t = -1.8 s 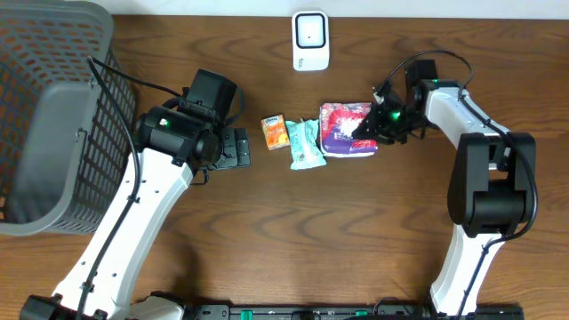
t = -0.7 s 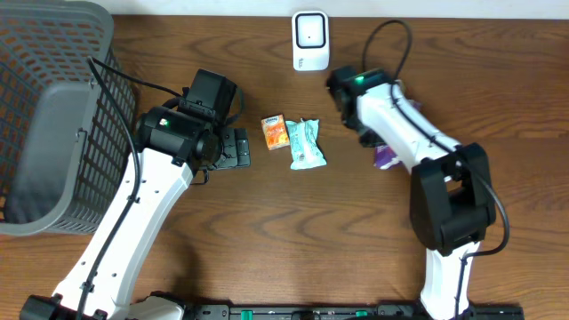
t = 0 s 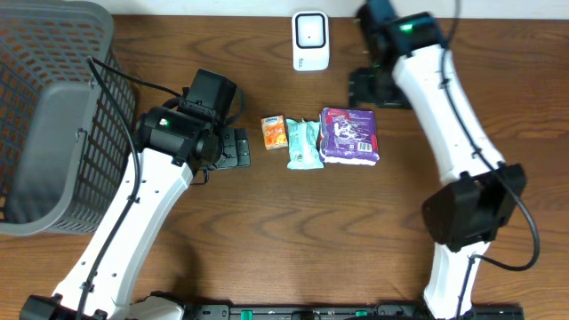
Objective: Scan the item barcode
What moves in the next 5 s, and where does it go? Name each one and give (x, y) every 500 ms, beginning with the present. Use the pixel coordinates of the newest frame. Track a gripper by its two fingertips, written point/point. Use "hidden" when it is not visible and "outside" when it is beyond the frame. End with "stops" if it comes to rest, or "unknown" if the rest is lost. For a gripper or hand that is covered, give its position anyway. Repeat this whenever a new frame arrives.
purple and red soft pack: (349, 136) (354, 139) (358, 142) (362, 145) (362, 147) (362, 148) (362, 149) (357, 138) (347, 113) (348, 113) (377, 136)
robot's right gripper: (356, 103)/(393, 104) (352, 124)/(354, 125) (367, 142)/(372, 143) (353, 121)/(366, 122) (342, 141)/(357, 140) (339, 122)/(367, 120) (327, 142)/(355, 138) (351, 148)/(354, 148) (336, 104)/(336, 104) (339, 109)/(339, 109) (395, 125)/(402, 135)

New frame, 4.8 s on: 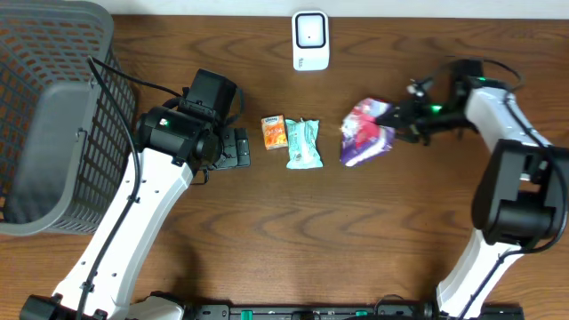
purple and red soft pack: (367, 132) (392, 143) (392, 143) (376, 136) (342, 71) (329, 25) (337, 22) (437, 45) (532, 84) (550, 116) (546, 131)
robot's right gripper: (375, 121)/(380, 128) (396, 121)/(416, 138) (402, 140)/(432, 154) (392, 148)/(393, 149) (356, 67)/(357, 69) (324, 35)/(326, 37) (332, 39)/(334, 41) (445, 43)/(446, 46) (567, 94)/outside (564, 85)/outside (451, 69)/(463, 94)

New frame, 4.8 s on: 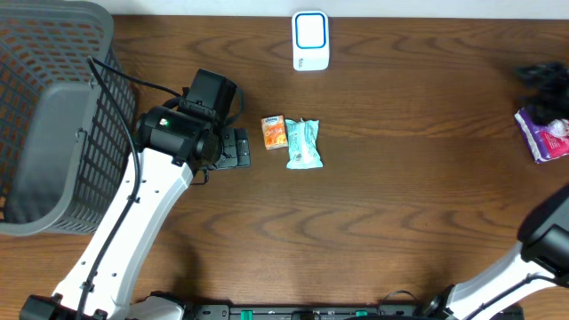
mint green wipes packet: (303, 144) (303, 144) (303, 144) (323, 137) (346, 129) hidden (370, 144) (366, 149) (363, 153) (361, 157) (357, 157)
robot's right gripper: (516, 65)/(521, 91) (353, 106)/(372, 115) (303, 140)/(323, 143) (302, 151)/(305, 151) (335, 140)/(335, 140) (402, 136)/(402, 136) (345, 148)/(364, 146) (331, 124)/(357, 119) (332, 146)/(360, 140) (341, 153)/(368, 150) (354, 152)/(362, 153)

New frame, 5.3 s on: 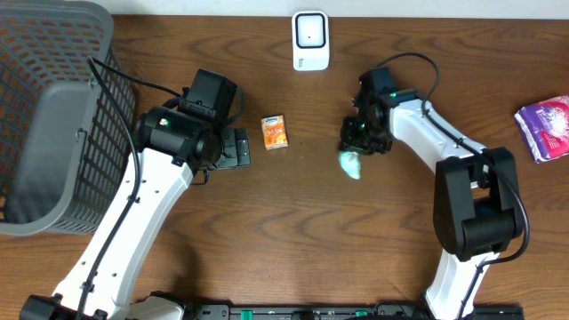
mint green wipes packet: (352, 155) (346, 152) (340, 149) (346, 152) (352, 154) (351, 154) (351, 154) (341, 143) (332, 85) (319, 48) (314, 24)
robot's right gripper: (344, 147)/(350, 149) (313, 132)/(316, 133) (335, 146)/(340, 151) (372, 133)/(386, 142) (356, 144)/(371, 148) (354, 154)/(373, 159) (354, 145)/(378, 151) (348, 148)/(349, 149) (332, 83)/(332, 84) (311, 22)/(311, 22) (317, 24)/(318, 25)

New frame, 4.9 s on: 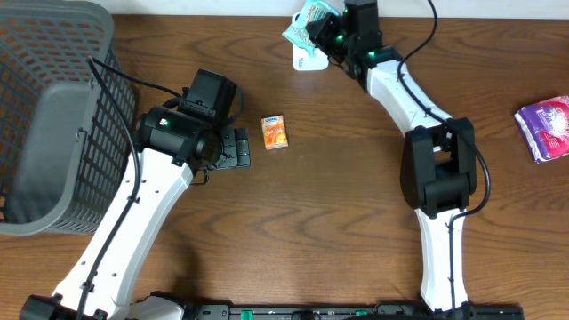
mint green wipes packet: (309, 27) (399, 55) (489, 104) (507, 121) stops
small orange tissue pack: (275, 132) (275, 132) (275, 132) (275, 132) (275, 132) (275, 133) (272, 134) (292, 130) hidden hidden hidden
robot's right gripper: (311, 26)/(311, 27) (399, 52)/(399, 53) (504, 92)/(517, 104) (479, 94)/(504, 111) (321, 98)/(354, 103) (268, 135)/(287, 135) (271, 137)/(271, 137) (299, 136)/(299, 136) (304, 143)/(304, 143) (330, 67)/(330, 67) (317, 28)/(318, 28)

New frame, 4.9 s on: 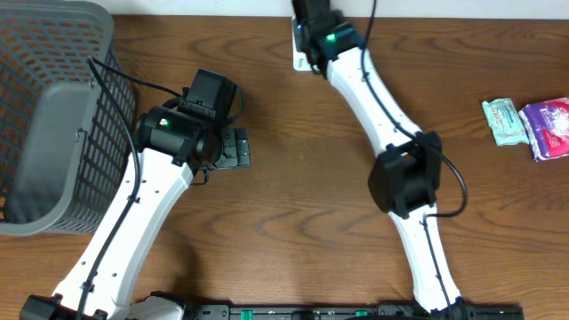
small orange tissue pack: hidden hidden (509, 101) (500, 110) (484, 124) (477, 130) stops
red-orange snack wrapper: hidden hidden hidden hidden hidden hidden hidden hidden (309, 124) (339, 117) (350, 128)
robot's right gripper: (318, 23)/(319, 23) (352, 35)/(352, 35) (495, 69)/(498, 69) (498, 94)/(537, 114) (420, 70)/(455, 87) (303, 70)/(336, 74) (225, 104)/(253, 108) (212, 134)/(224, 137) (260, 135)/(260, 135) (352, 125)/(352, 125) (351, 142)/(358, 141)

